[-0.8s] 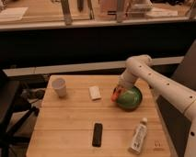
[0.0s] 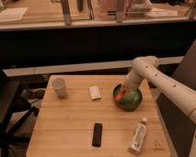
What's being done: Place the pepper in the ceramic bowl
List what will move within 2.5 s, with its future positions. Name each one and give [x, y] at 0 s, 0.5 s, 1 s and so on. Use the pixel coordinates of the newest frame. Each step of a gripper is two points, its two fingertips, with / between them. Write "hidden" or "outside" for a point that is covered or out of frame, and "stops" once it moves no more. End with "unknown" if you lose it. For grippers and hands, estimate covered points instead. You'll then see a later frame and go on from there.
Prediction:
robot's right gripper: [125, 93]/[123, 92] [126, 94]/[123, 91] [127, 94]/[123, 91] [128, 95]/[123, 90] [129, 95]/[122, 90] [130, 96]/[122, 89]

